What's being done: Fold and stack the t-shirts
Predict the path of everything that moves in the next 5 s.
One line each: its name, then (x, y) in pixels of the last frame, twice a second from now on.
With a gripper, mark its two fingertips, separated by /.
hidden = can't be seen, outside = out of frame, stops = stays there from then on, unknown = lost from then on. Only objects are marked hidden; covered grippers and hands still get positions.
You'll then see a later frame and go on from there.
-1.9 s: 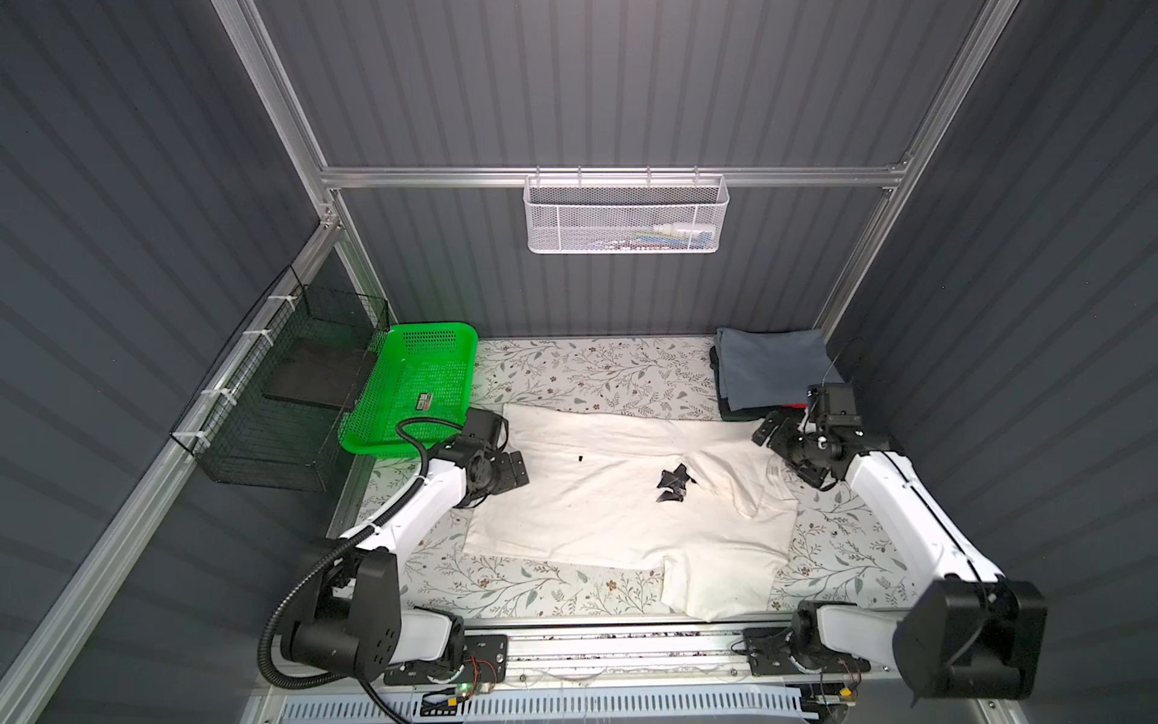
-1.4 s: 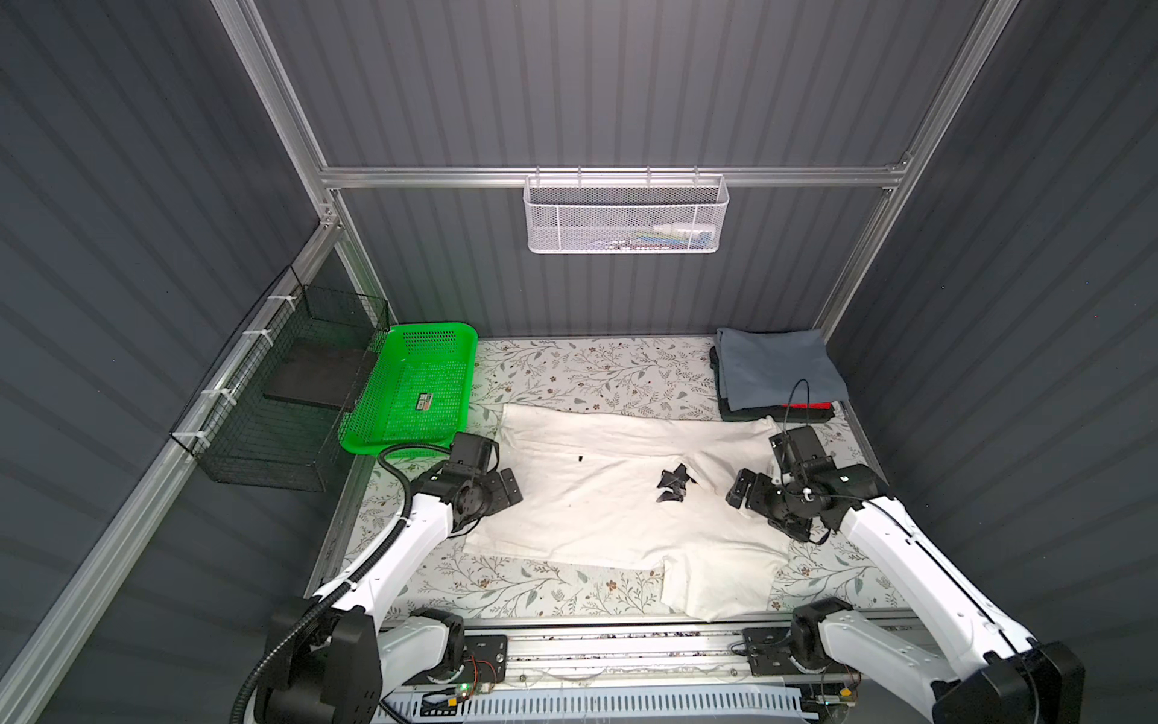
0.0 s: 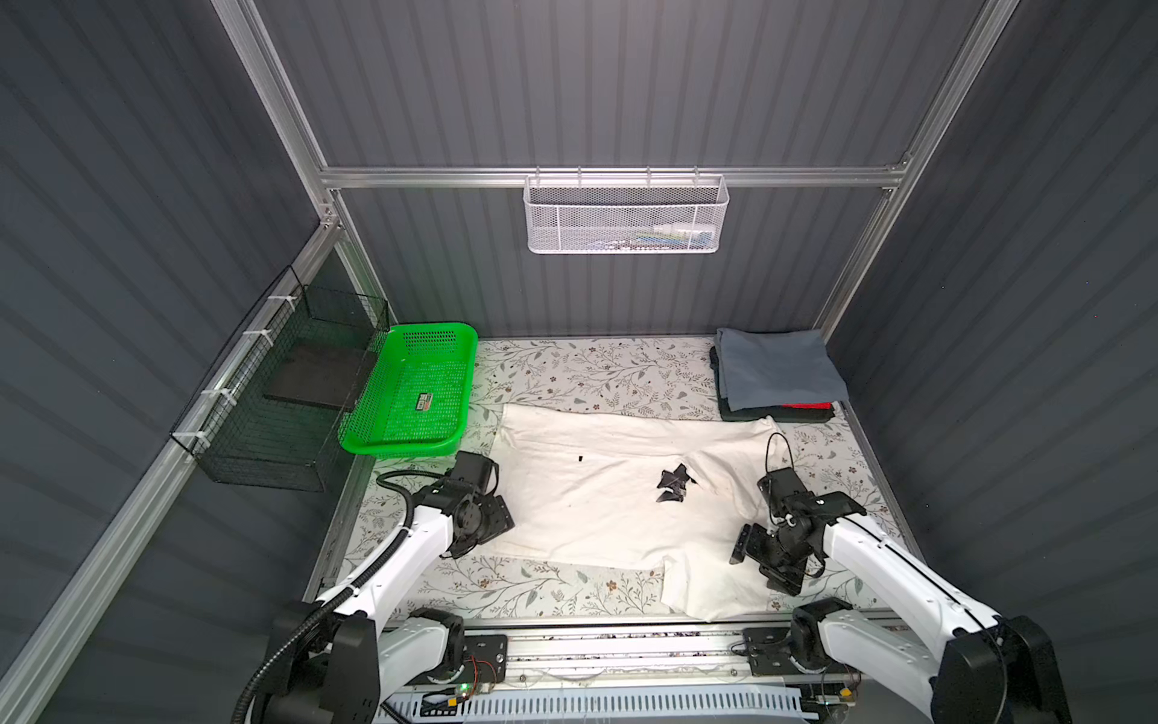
robot's left gripper: (470, 541)/(504, 523) (473, 549)/(503, 533) (478, 544)/(493, 536) (487, 537)/(488, 537) (488, 535)/(489, 535) (491, 531)/(492, 531) (488, 523)/(488, 522) (494, 514)/(494, 514) (500, 507)/(500, 507) (496, 505)/(496, 505) (498, 490)/(498, 490)
robot's right gripper: (732, 562)/(765, 583) (733, 574)/(765, 591) (728, 580)/(759, 596) (733, 589)/(765, 604) (734, 600)/(764, 611) (735, 600)/(743, 603) (733, 562)/(733, 562) (738, 543)/(738, 543) (744, 526)/(744, 526) (752, 504)/(752, 504) (747, 497)/(747, 497)

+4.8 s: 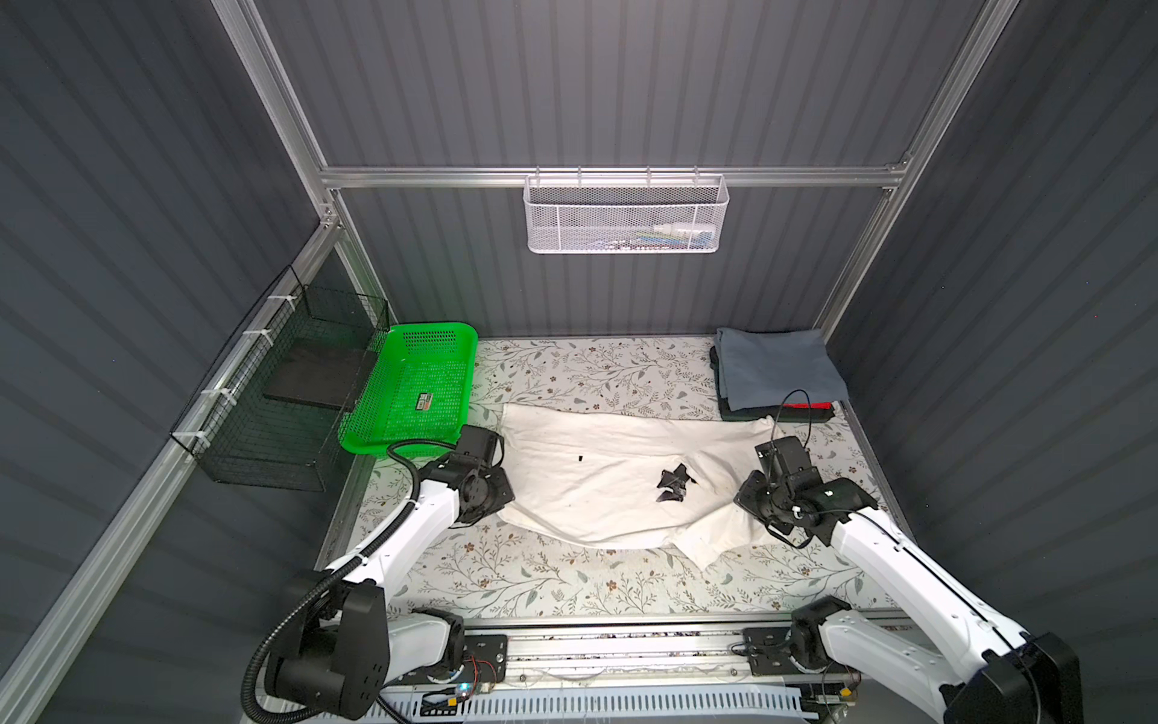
robot's left gripper: (496, 500)/(496, 500) (499, 488)/(499, 488) (503, 484)/(503, 484) (504, 482)/(504, 482) (502, 484)/(502, 484) (497, 478)/(497, 478) (493, 467)/(493, 467) (492, 465)/(492, 465) (493, 459)/(493, 459) (494, 453)/(494, 453) (495, 447)/(495, 447)
robot's right gripper: (748, 500)/(748, 500) (748, 485)/(748, 485) (744, 482)/(744, 482) (745, 483)/(745, 483) (747, 472)/(747, 472) (750, 471)/(750, 471) (750, 467)/(750, 467) (749, 465)/(749, 465) (746, 464)/(746, 464) (747, 459)/(747, 459) (745, 452)/(745, 452)

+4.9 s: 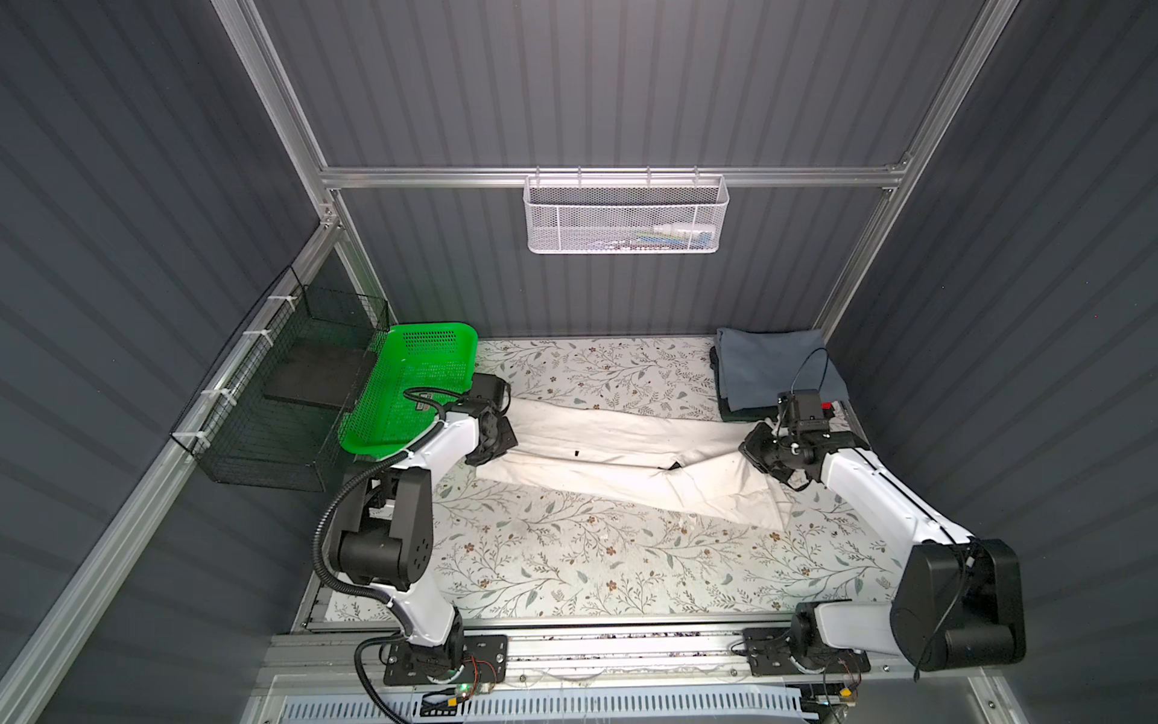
robot's left gripper: (494, 449)/(494, 449) (498, 450)/(498, 450) (485, 440)/(509, 428) (521, 422)/(562, 410) (536, 432)/(577, 422) (536, 432)/(576, 423) (535, 434)/(576, 425) (533, 435)/(574, 426) (532, 434)/(573, 426) (530, 436)/(571, 430) (528, 444)/(568, 440)
robot's right gripper: (745, 452)/(745, 452) (742, 451)/(742, 451) (737, 435)/(756, 452) (730, 475)/(752, 497) (717, 470)/(729, 482) (715, 455)/(724, 464) (717, 440)/(718, 441) (706, 428)/(711, 431) (702, 402)/(738, 420) (723, 457)/(763, 477) (735, 490)/(773, 515)

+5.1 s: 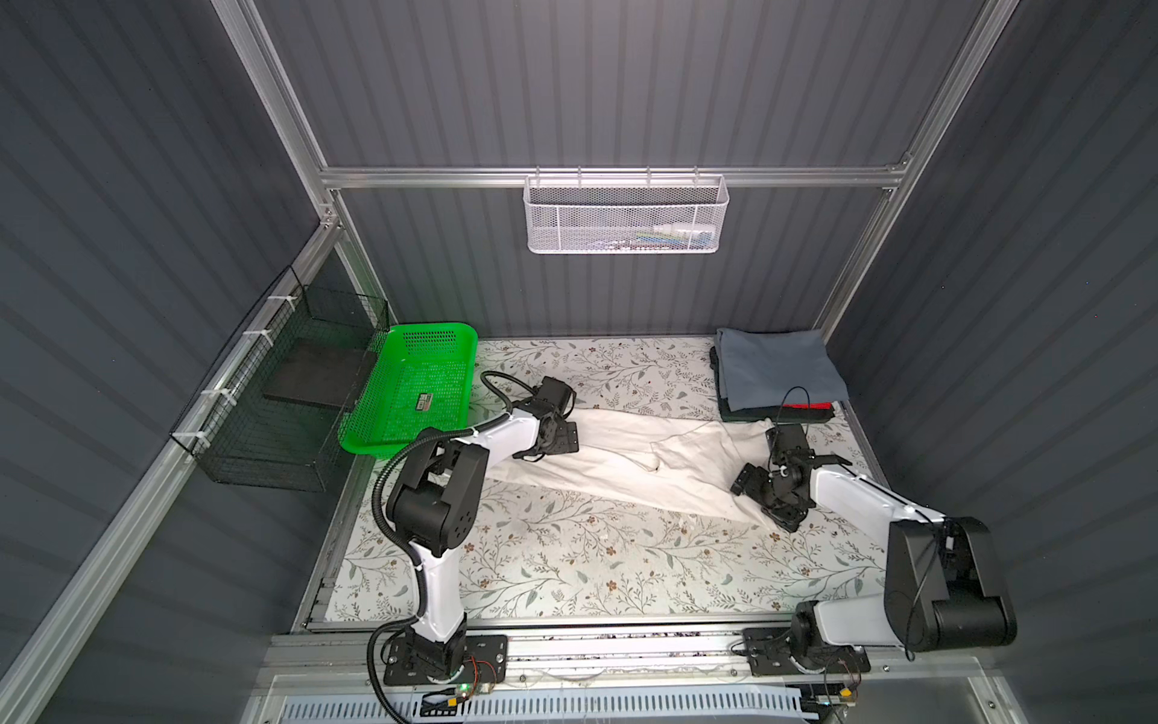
white t-shirt with black print: (639, 462) (638, 461) (633, 466) (624, 481) (606, 486) (585, 466) stops
robot's left gripper: (528, 446)/(567, 442) (510, 445)/(549, 438) (499, 454)/(538, 446) (478, 500)/(520, 485) (469, 524)/(511, 505) (472, 534)/(513, 512) (487, 521)/(530, 506) (500, 478)/(544, 470) (516, 483)/(560, 478) (506, 494)/(551, 491) (495, 522)/(540, 522)
robot's right gripper: (736, 492)/(772, 517) (743, 490)/(768, 509) (745, 489)/(769, 509) (723, 469)/(752, 481) (678, 458)/(703, 466) (643, 411)/(669, 418) (655, 383)/(690, 394) (685, 414)/(723, 428) (678, 427)/(697, 434) (678, 406)/(688, 410) (688, 397)/(704, 403)

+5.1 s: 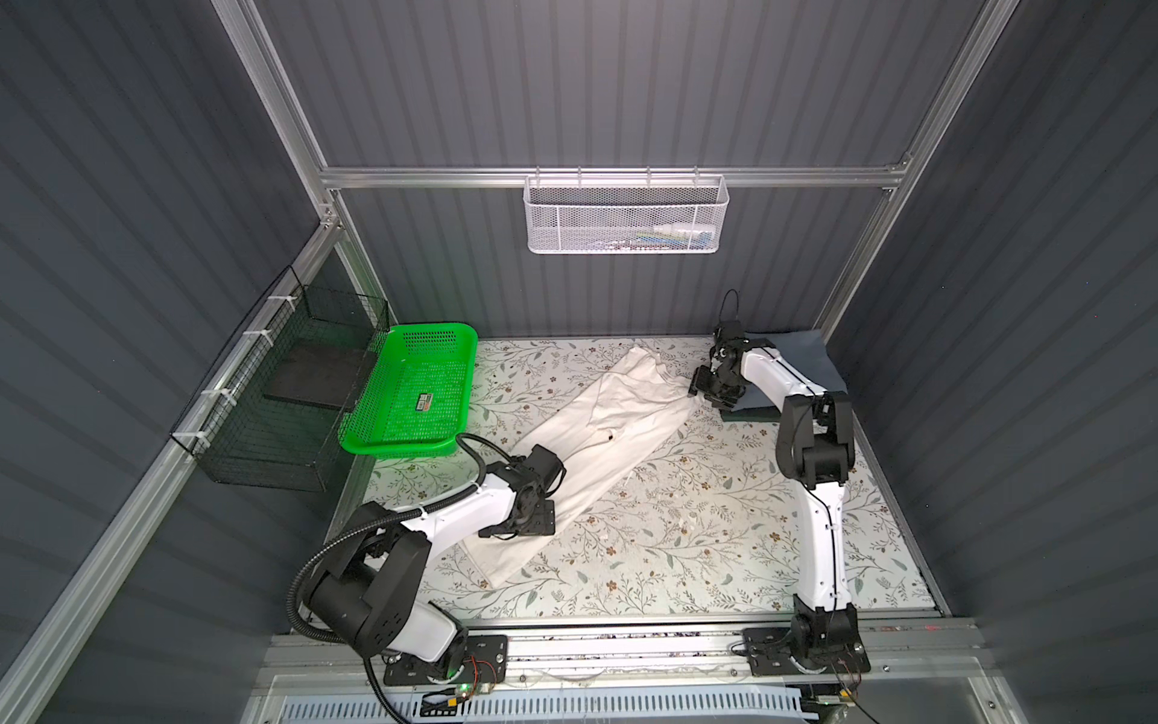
white t-shirt with black print: (579, 462) (593, 463) (601, 471) (609, 478) (612, 481) (612, 481) (611, 481) (607, 480) (592, 472) (586, 467) (579, 463)
robot's left gripper: (495, 526)/(540, 525) (548, 518)/(589, 527) (589, 514)/(628, 538) (595, 437)/(635, 451) (580, 407)/(611, 412) (593, 396)/(620, 400) (601, 394)/(615, 396) (599, 390)/(599, 390) (554, 389)/(554, 389) (532, 388)/(538, 386) (514, 400)/(551, 390)
robot's right gripper: (687, 395)/(709, 403) (698, 401)/(733, 418) (695, 411)/(728, 430) (702, 449)/(735, 471) (707, 471)/(740, 495) (705, 472)/(738, 496) (704, 472)/(738, 496) (704, 472)/(738, 496) (690, 473)/(726, 493) (660, 483)/(696, 499) (649, 495)/(687, 510)

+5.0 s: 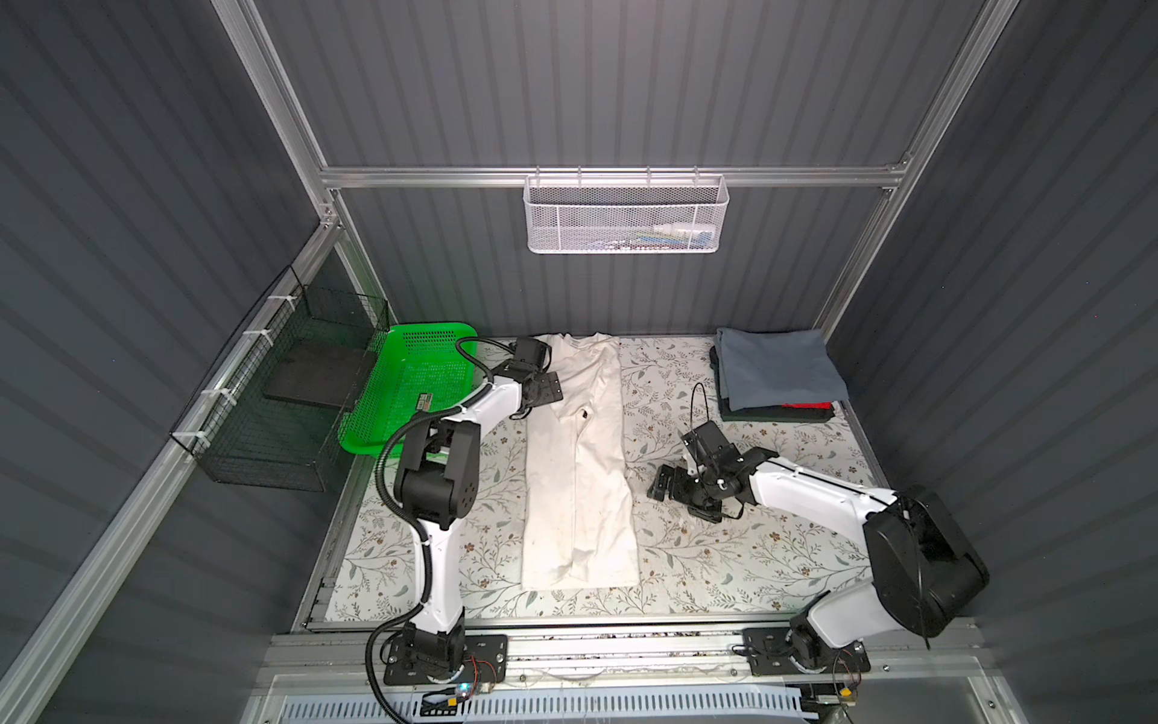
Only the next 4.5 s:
robot's left gripper: (514, 400)/(551, 390) (499, 438)/(541, 426) (491, 514)/(535, 503) (499, 543)/(542, 531) (502, 552)/(537, 536) (514, 571)/(549, 560) (512, 576)/(540, 567) (512, 585)/(535, 576) (522, 580)/(532, 576) (530, 575)/(530, 575)
robot's right gripper: (649, 495)/(687, 510) (646, 533)/(682, 542) (638, 546)/(669, 553) (630, 556)/(659, 564) (632, 566)/(659, 573) (630, 574)/(651, 578) (615, 585)/(632, 588) (622, 584)/(638, 588) (627, 584)/(635, 585) (632, 582)/(632, 582)

